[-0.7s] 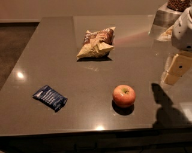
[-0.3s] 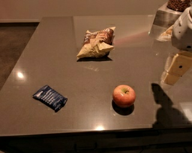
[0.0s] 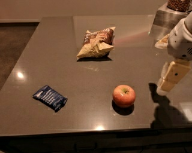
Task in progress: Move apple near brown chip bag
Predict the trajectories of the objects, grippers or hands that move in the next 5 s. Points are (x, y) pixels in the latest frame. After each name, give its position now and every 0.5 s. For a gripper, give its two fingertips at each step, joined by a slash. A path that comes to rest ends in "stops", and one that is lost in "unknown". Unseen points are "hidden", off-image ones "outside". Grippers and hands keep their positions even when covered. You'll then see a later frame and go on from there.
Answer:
red apple: (124, 96) (124, 96) (124, 96) (124, 95) (124, 93) (118, 85) (107, 71) (100, 57) (109, 49) (124, 44) (141, 48)
robot gripper: (160, 93)/(156, 45) (148, 107)/(141, 61) (135, 115)/(127, 69) (125, 114)/(118, 74) (121, 103)/(117, 81) (115, 95)/(112, 74) (104, 80)/(102, 62) (98, 65)/(97, 49) (106, 56)/(106, 41) (121, 51)/(120, 37) (132, 57)/(134, 34)

